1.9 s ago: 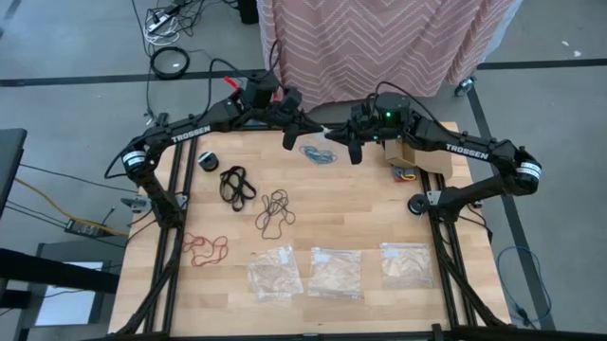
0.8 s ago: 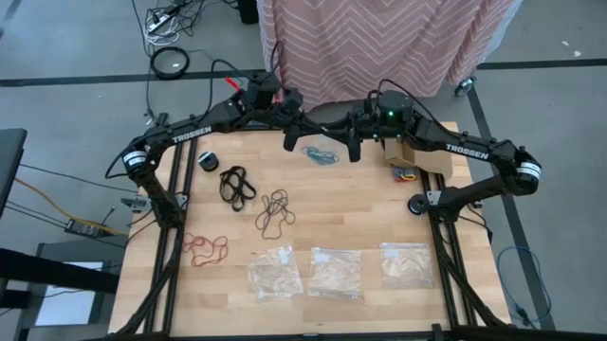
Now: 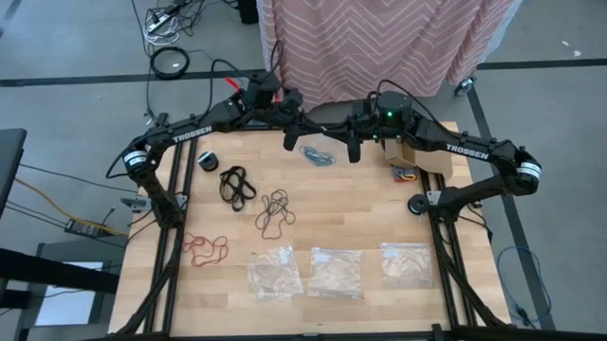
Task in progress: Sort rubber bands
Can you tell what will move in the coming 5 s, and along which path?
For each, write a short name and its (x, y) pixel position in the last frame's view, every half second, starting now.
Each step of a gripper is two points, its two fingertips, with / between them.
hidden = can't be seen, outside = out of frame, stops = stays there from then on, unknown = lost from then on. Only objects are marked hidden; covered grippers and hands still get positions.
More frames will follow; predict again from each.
clear zip bag with blue rubber bands: (320, 148) (316, 145) (312, 138) (309, 130) (308, 124) (306, 118) (304, 115) (303, 115) (304, 115) (311, 113) (321, 111)
robot's left gripper: (322, 129)/(322, 129) (322, 126)/(322, 126) (321, 120)/(321, 120) (316, 110)/(316, 110) (314, 102)/(314, 102) (309, 94)/(309, 94) stops
robot's right gripper: (325, 132)/(325, 132) (326, 132)/(326, 132) (326, 133)/(326, 133) (326, 133)/(326, 133) (326, 133)/(326, 133) (326, 133)/(326, 133) (327, 130)/(327, 130) (329, 131)/(329, 131) (328, 130)/(329, 129) (332, 127)/(332, 127) (342, 127)/(342, 127)

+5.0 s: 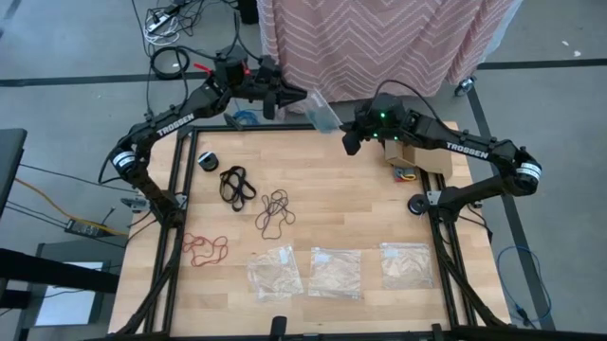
clear zip bag with blue rubber bands: (321, 111) (339, 121) (343, 141) (354, 145) (362, 148) stops
empty clear zip bag: (336, 273) (336, 273) (336, 273) (336, 273) (336, 273) (336, 273) (336, 273) (336, 273) (335, 273) (334, 266) (332, 227)
robot's left gripper: (307, 94)/(306, 97) (307, 98)/(307, 101) (307, 106)/(306, 109) (307, 109)/(307, 111) (306, 113)/(306, 116) (297, 162)/(296, 165) (333, 183)/(333, 183) (333, 220)/(333, 220) (327, 225)/(327, 226) (328, 221)/(328, 222) (333, 183)/(333, 184)
robot's right gripper: (342, 127)/(342, 127) (356, 134)/(356, 134) (361, 148)/(362, 148) (376, 149)/(377, 148) (365, 151)/(370, 149) (335, 194)/(337, 191) (345, 244)/(345, 240) (363, 253)/(363, 248) (352, 255)/(351, 245) (349, 255)/(349, 255) (352, 209)/(352, 209)

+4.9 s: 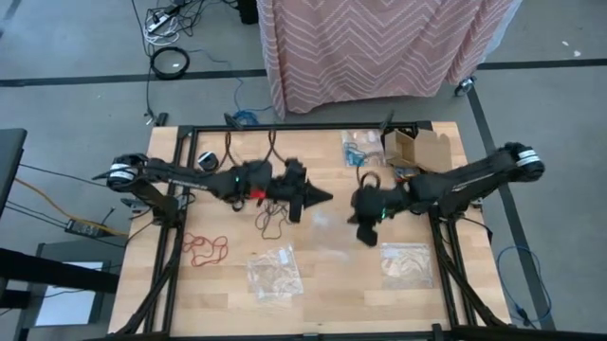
empty clear zip bag: (333, 236) (327, 191) (321, 179) (315, 174) (312, 176) (310, 174) (308, 173) (309, 173) (311, 169) (313, 167) (312, 164)
robot's left gripper: (333, 195)/(333, 195) (316, 146)/(317, 149) (307, 143)/(307, 151) (308, 145)/(307, 152) (313, 142)/(312, 148) (311, 148)/(310, 152) (310, 146)/(309, 150) (310, 148)/(309, 150) (309, 149)/(309, 151) (310, 148)/(310, 148) (311, 144)/(311, 144)
robot's right gripper: (349, 220)/(349, 220) (350, 179)/(350, 179) (344, 169)/(344, 169) (342, 165)/(342, 165) (337, 167)/(337, 167) (336, 165)/(336, 165) (337, 164)/(337, 164) (337, 164)/(337, 164) (335, 160)/(335, 160) (335, 160)/(335, 160) (332, 164)/(332, 164)

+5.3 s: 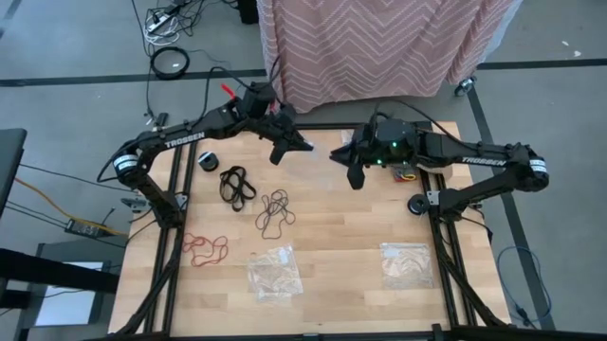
empty clear zip bag: (310, 160) (313, 159) (308, 162) (303, 170) (303, 174) (307, 172) (305, 173) stops
robot's left gripper: (312, 149)/(312, 149) (313, 150)/(313, 150) (315, 152)/(315, 152) (317, 158)/(317, 158) (315, 152)/(315, 152) (320, 163)/(320, 163) (325, 172)/(325, 172) (323, 174)/(323, 174) (323, 175)/(323, 175) (322, 171)/(322, 171) (316, 163)/(316, 163)
robot's right gripper: (330, 157)/(332, 154) (331, 156)/(332, 156) (319, 169)/(319, 169) (313, 173)/(312, 165) (317, 180)/(318, 172) (313, 164)/(314, 156) stops

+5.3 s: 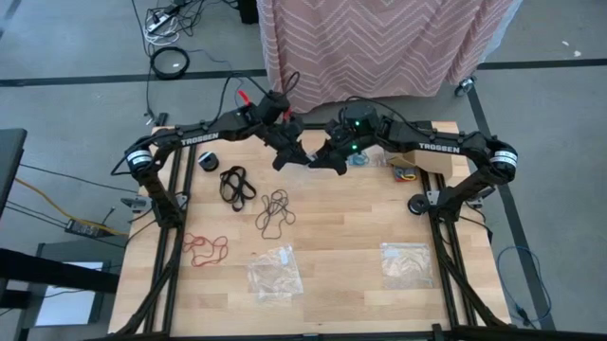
empty clear zip bag: (302, 170) (304, 164) (296, 161) (269, 162) (237, 174) (229, 177) stops
robot's left gripper: (312, 164)/(312, 164) (307, 152)/(307, 152) (301, 141)/(301, 141) (270, 146)/(270, 146) (238, 158)/(238, 158) (226, 163)/(226, 163) (222, 163)/(222, 163) stops
robot's right gripper: (309, 165)/(310, 159) (318, 157)/(318, 151) (331, 156)/(331, 149) (318, 184)/(319, 177) (295, 195)/(296, 189) (287, 202)/(289, 196) (272, 201)/(272, 201) (279, 204)/(279, 204) (319, 203)/(319, 203) (304, 186)/(304, 186) (290, 210)/(290, 209)

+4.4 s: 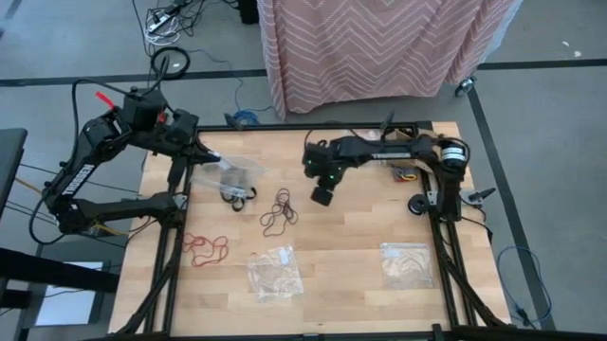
empty clear zip bag: (229, 177) (230, 175) (230, 173) (230, 172) (230, 170) (230, 167) (245, 164) (260, 170) (254, 171) (244, 174) (241, 172)
thin brown rubber bands: (279, 212) (279, 212) (279, 212) (278, 213) (280, 213) (285, 212) (303, 202) (309, 196) (310, 204) (315, 211) (315, 211)
robot's left gripper: (220, 159)/(220, 159) (220, 158)/(220, 158) (220, 157)/(220, 157) (220, 157)/(220, 157) (220, 155)/(220, 155) (221, 153)/(221, 153) (239, 150)/(239, 150) (253, 156)/(253, 156) (250, 156)/(250, 156) (235, 157)/(235, 157) (232, 156)/(232, 156)
robot's right gripper: (321, 188)/(321, 188) (291, 203)/(291, 203) (285, 212)/(285, 210) (282, 210)/(285, 199) (281, 215)/(284, 204) (307, 203)/(307, 203) (333, 177)/(333, 177) (336, 172)/(336, 172) (318, 186)/(321, 180) (308, 193)/(311, 186) (300, 206)/(302, 200)

